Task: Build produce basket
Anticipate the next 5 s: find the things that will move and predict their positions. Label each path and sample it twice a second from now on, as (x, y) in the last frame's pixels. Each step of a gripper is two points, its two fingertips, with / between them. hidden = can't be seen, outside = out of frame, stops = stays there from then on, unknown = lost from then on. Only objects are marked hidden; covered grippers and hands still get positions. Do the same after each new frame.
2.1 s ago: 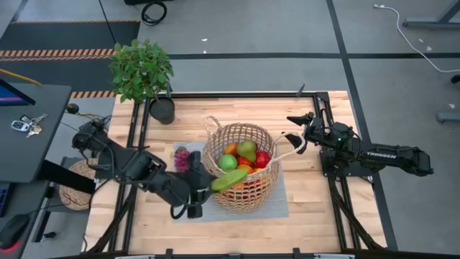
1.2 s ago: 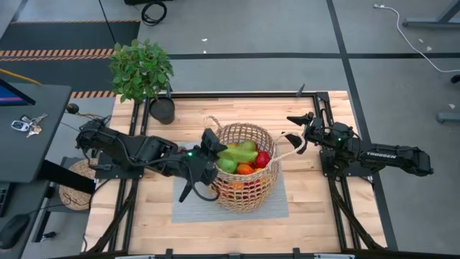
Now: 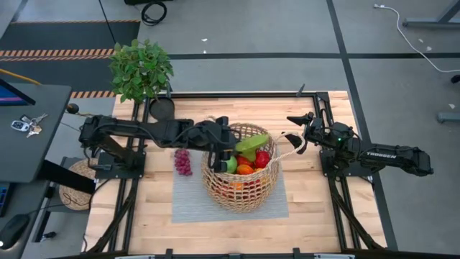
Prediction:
long green gourd: (252, 142) (255, 138) (254, 137) (251, 141) (249, 141) (247, 138) (246, 134) (243, 138) (243, 144) stops
robot's left gripper: (242, 143)/(242, 152) (246, 139)/(246, 148) (245, 136)/(245, 145) (243, 143)/(242, 152) (237, 140)/(236, 149) (237, 137)/(235, 146) (238, 128)/(237, 137) (234, 134)/(232, 143) (234, 138)/(231, 145) (232, 132)/(227, 134) (234, 139)/(230, 147)

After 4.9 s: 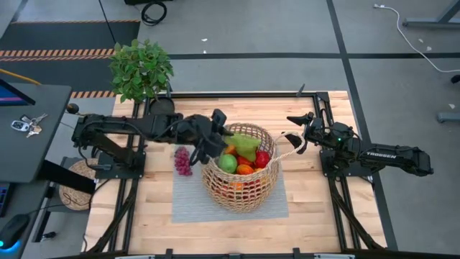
long green gourd: (241, 142) (241, 141) (238, 135) (237, 137) (239, 135) (242, 139) (249, 156) (252, 163) stops
robot's left gripper: (233, 136)/(230, 143) (232, 141)/(229, 148) (228, 139)/(227, 142) (227, 140)/(226, 142) (231, 137)/(228, 144) (235, 131)/(231, 141) (234, 140)/(229, 149) (232, 133)/(229, 141) (207, 151)/(207, 152) (198, 161)/(198, 161) (195, 168)/(195, 168)

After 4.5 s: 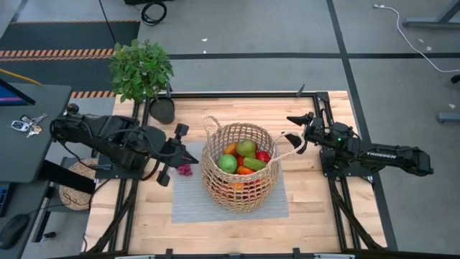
robot's left gripper: (198, 161)/(198, 161) (195, 168)/(195, 168) (187, 172)/(187, 173) (184, 169)/(184, 173) (182, 160)/(185, 172) (182, 161)/(185, 173) (180, 161)/(187, 170) (181, 155)/(189, 163) (177, 158)/(186, 165) stops

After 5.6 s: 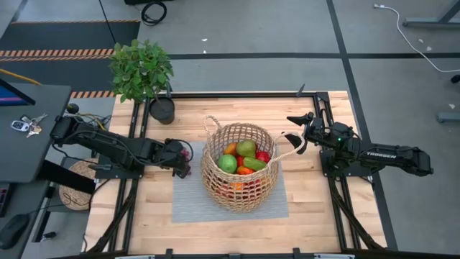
robot's left gripper: (177, 159)/(186, 166) (177, 160)/(185, 167) (177, 160)/(185, 167) (184, 154)/(188, 165) (191, 162)/(191, 173) (191, 167)/(188, 177) (184, 161)/(181, 172) (180, 163)/(174, 175) (181, 169)/(170, 176) (184, 163)/(172, 166) (184, 164)/(172, 167)

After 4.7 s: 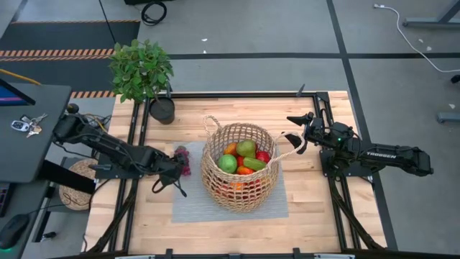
purple grape bunch: (183, 161) (183, 161) (183, 161) (182, 161) (182, 161) (182, 161) (183, 161) (188, 163) (186, 159) (184, 155) (195, 144)
robot's left gripper: (183, 162)/(172, 165) (184, 165)/(172, 167) (184, 167)/(172, 168) (184, 167)/(173, 169) (183, 166)/(176, 168) (184, 166)/(179, 169) (185, 165)/(181, 170) (193, 166)/(190, 172) (188, 161)/(186, 168) (183, 156)/(181, 163) (182, 145)/(181, 154)

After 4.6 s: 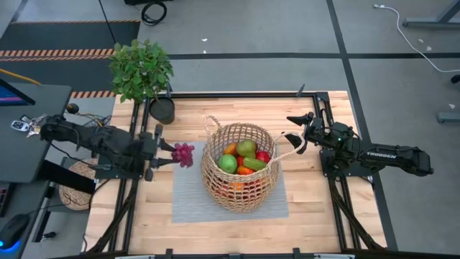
purple grape bunch: (183, 155) (198, 142) (212, 129) (225, 119) (230, 121) (229, 129) (229, 139) (238, 141) (251, 142) (259, 151) (262, 156)
robot's left gripper: (182, 153)/(181, 161) (183, 143)/(182, 151) (202, 132)/(202, 140) (227, 118)/(228, 124) (235, 116)/(236, 123) (229, 130)/(227, 137) (230, 140)/(226, 143) (232, 145)/(229, 152) (253, 139)/(251, 145) (258, 148)/(254, 158) (255, 133)/(250, 151)

